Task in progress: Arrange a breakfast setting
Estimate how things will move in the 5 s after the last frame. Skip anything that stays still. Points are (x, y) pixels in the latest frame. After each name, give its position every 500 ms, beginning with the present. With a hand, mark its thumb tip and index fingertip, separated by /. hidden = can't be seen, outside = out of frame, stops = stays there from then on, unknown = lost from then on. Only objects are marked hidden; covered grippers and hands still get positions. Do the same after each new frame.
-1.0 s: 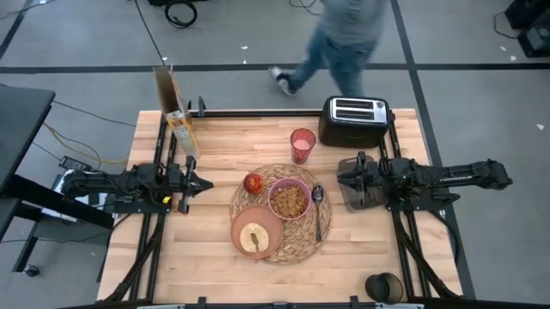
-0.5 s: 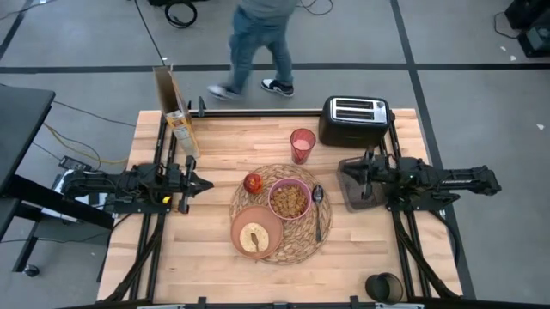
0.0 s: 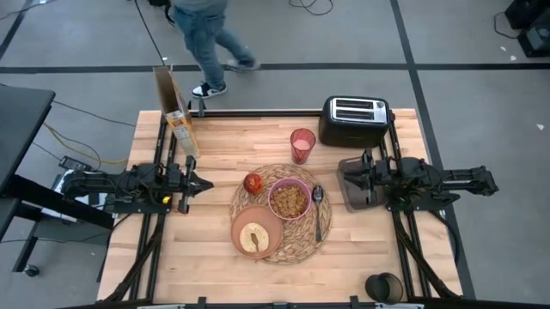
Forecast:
hand on the right: outside outside outside outside (274, 282)/(272, 267) (321, 237)/(315, 225) outside (255, 307)/(249, 305) outside outside outside

